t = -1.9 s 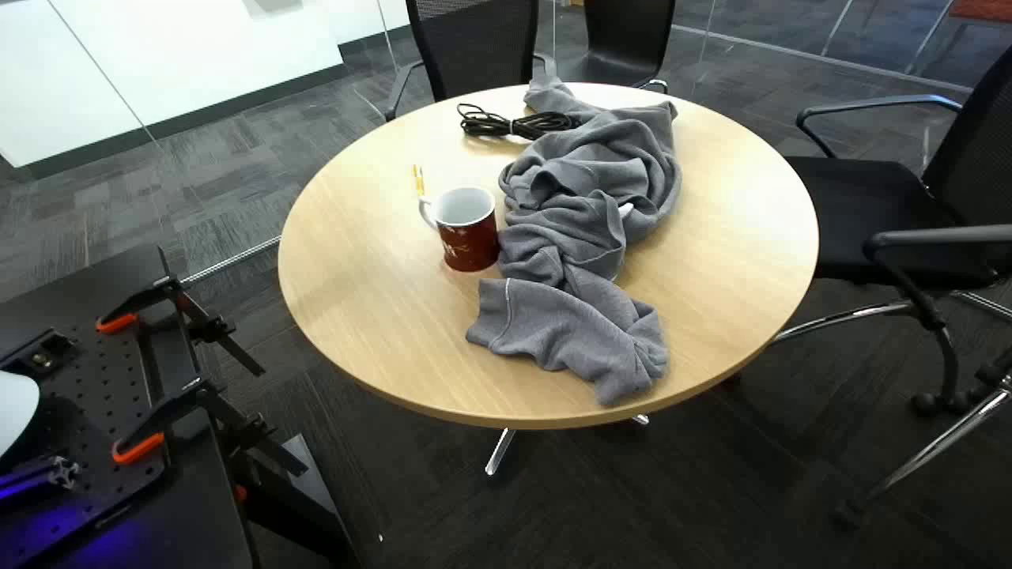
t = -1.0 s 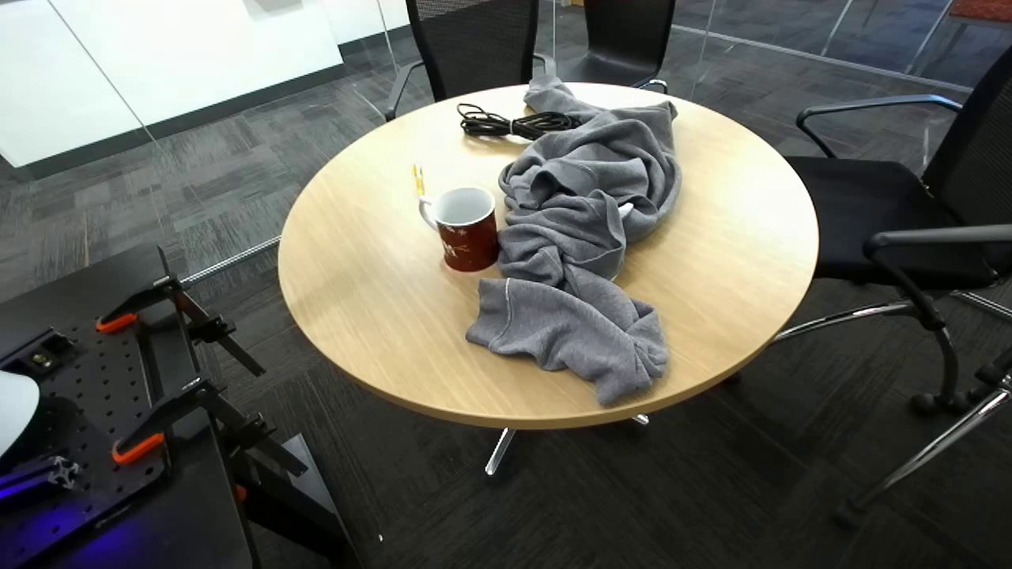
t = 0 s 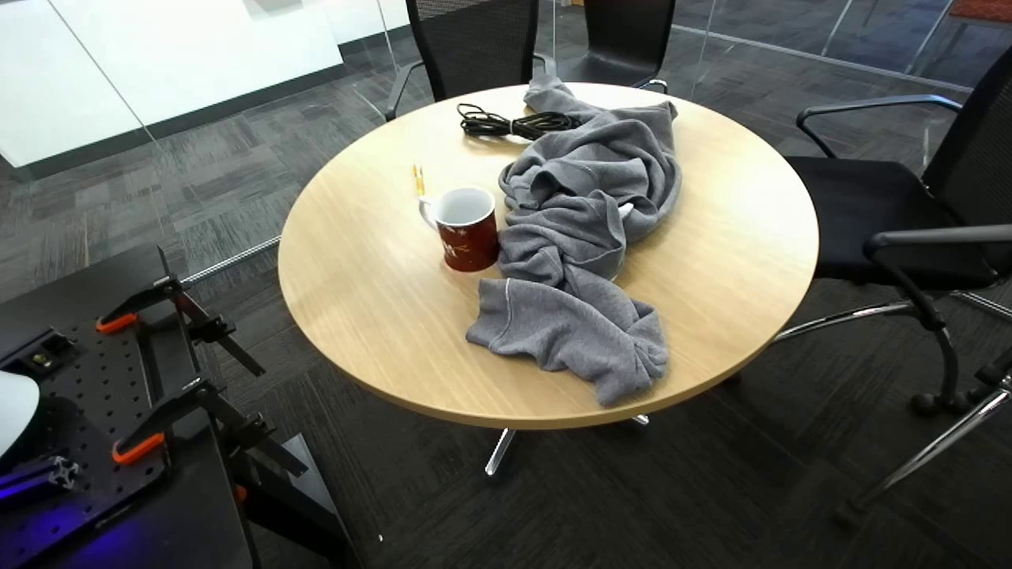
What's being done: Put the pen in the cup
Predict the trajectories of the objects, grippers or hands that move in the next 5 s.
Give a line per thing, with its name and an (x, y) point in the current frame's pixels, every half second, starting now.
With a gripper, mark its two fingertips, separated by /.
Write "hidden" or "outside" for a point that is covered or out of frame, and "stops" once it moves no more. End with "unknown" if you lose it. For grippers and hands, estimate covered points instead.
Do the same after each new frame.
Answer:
gripper: outside outside (336, 26)/(280, 39) (338, 26)/(283, 38) (368, 56)/(315, 70) (396, 92)/(346, 105) (407, 120)/(360, 132) (421, 144)/(375, 154) (432, 153)/(387, 161) (439, 163)/(395, 169) (440, 168)/(401, 173)

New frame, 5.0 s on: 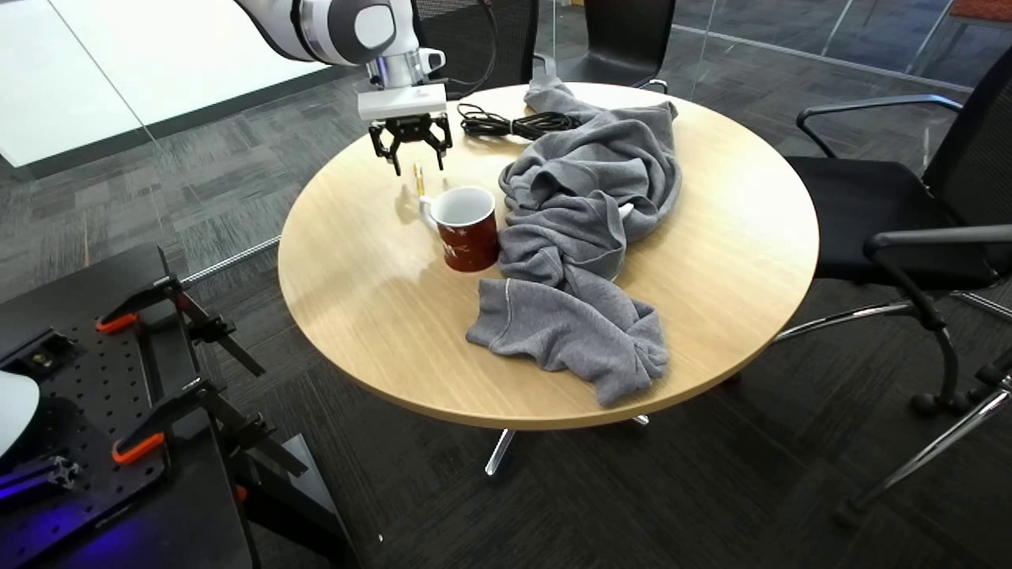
yellow pen: (421, 183) (422, 183) (424, 182) (414, 143) (416, 81) (415, 70) (429, 70) (437, 77) (431, 84) (420, 94) (415, 100)
gripper: (440, 168)/(401, 173) (431, 173)/(415, 175) (426, 174)/(421, 175) (417, 137)/(412, 138) (420, 78)/(414, 79) (420, 59)/(415, 61) (437, 65)/(432, 67) (443, 74)/(441, 77) (433, 81)/(434, 84) (419, 94)/(423, 97) (412, 102)/(417, 104)

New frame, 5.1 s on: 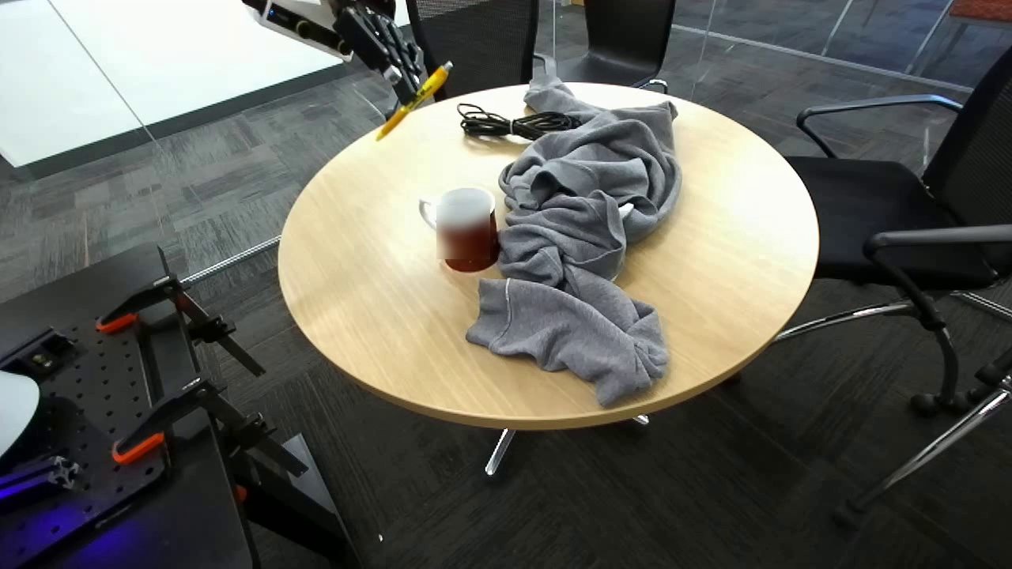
yellow pen: (414, 101) (421, 118) (429, 134) (439, 148) (454, 155) (470, 163) (478, 178) (473, 223) stops
gripper: (412, 103)/(417, 105) (420, 115)/(426, 116) (426, 134)/(433, 134) (433, 153)/(440, 153) (450, 158)/(457, 158) (467, 165)/(474, 165) (472, 176)/(482, 175) (449, 158)/(492, 154) (421, 91)/(489, 86) (399, 47)/(474, 38) (401, 54)/(475, 46)

